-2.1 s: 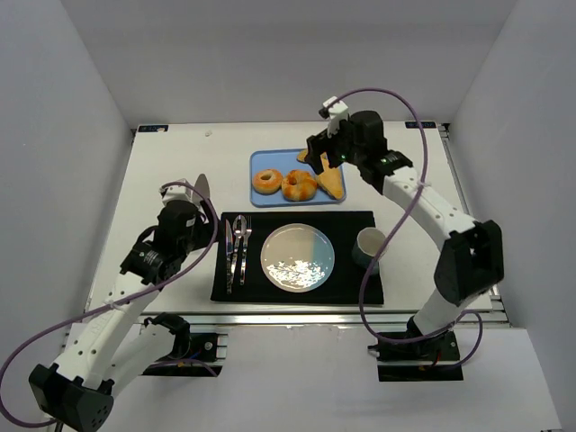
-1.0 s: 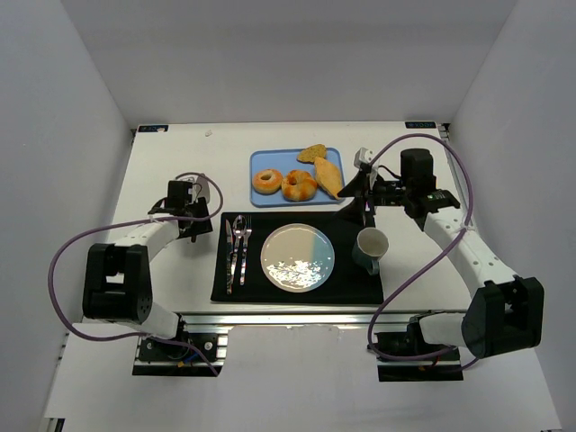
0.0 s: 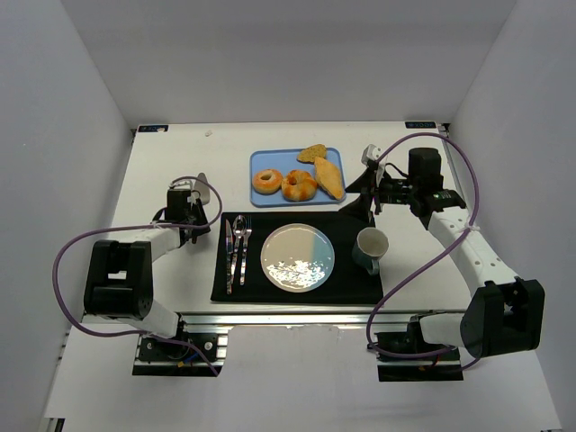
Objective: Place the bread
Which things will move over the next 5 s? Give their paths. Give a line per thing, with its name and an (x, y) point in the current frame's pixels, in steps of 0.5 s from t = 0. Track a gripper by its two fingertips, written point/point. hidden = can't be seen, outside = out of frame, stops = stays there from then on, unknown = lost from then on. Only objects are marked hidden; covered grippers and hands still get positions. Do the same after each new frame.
bagel: (267, 181) (267, 181) (267, 181) (267, 181) (267, 181) (267, 181) (268, 180) (267, 175) (264, 170) (263, 166) (263, 162)
metal cake server with wooden handle: (199, 203) (199, 203) (198, 203) (209, 187) (252, 197) (259, 213) (258, 207) (258, 203) (259, 199) (260, 195) (258, 190)
robot's left gripper: (197, 229)/(207, 226) (200, 229)/(207, 227) (203, 229)/(205, 229) (213, 200)/(214, 199) (246, 225)/(247, 224) (252, 230)/(253, 230) (252, 223)/(254, 222) (255, 219)/(257, 218) (254, 214)/(256, 213) (258, 214)/(259, 213) (257, 208)/(258, 208)
robot's right gripper: (338, 210)/(345, 190) (339, 210)/(346, 190) (339, 210)/(346, 190) (342, 208)/(350, 188) (346, 207)/(354, 187) stops

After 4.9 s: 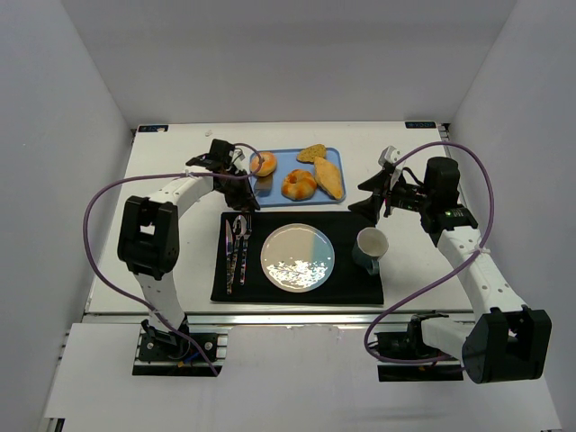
bagel: (263, 163) (263, 161) (263, 161) (265, 164) (271, 155) (288, 187) (307, 243) (307, 262) (308, 269) (305, 272) (304, 273)
metal cake server with wooden handle: (258, 191) (257, 187) (257, 183) (256, 187) (259, 183) (268, 218) (283, 269) (284, 284) (287, 296) (279, 310) (254, 236)
robot's left gripper: (257, 210)/(258, 209) (258, 205)/(260, 204) (257, 202)/(258, 201) (254, 209)/(256, 209) (254, 206)/(256, 206) (259, 242)/(261, 242) (266, 290)/(268, 291) (270, 303)/(272, 304) (270, 318)/(272, 318) (261, 330)/(262, 329) (252, 261)/(254, 260)
robot's right gripper: (348, 206)/(358, 186) (348, 206)/(358, 186) (348, 205)/(359, 186) (348, 205)/(359, 186) (349, 205)/(359, 185) (349, 205)/(360, 184) (355, 202)/(366, 181) stops

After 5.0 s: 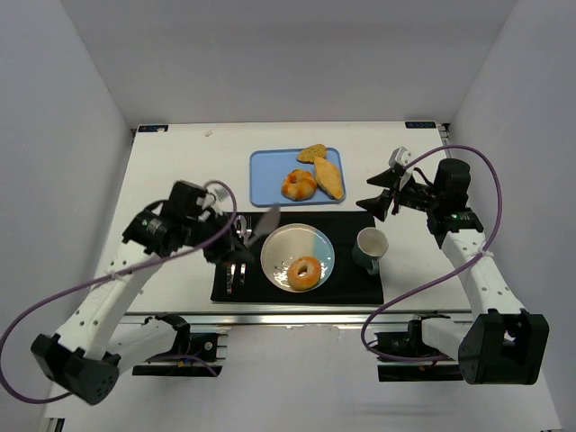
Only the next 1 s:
metal cake server with wooden handle: (254, 236) (201, 194) (194, 202)
robot's left gripper: (252, 261)/(254, 260) (202, 220)/(204, 219) (194, 226)/(195, 225)

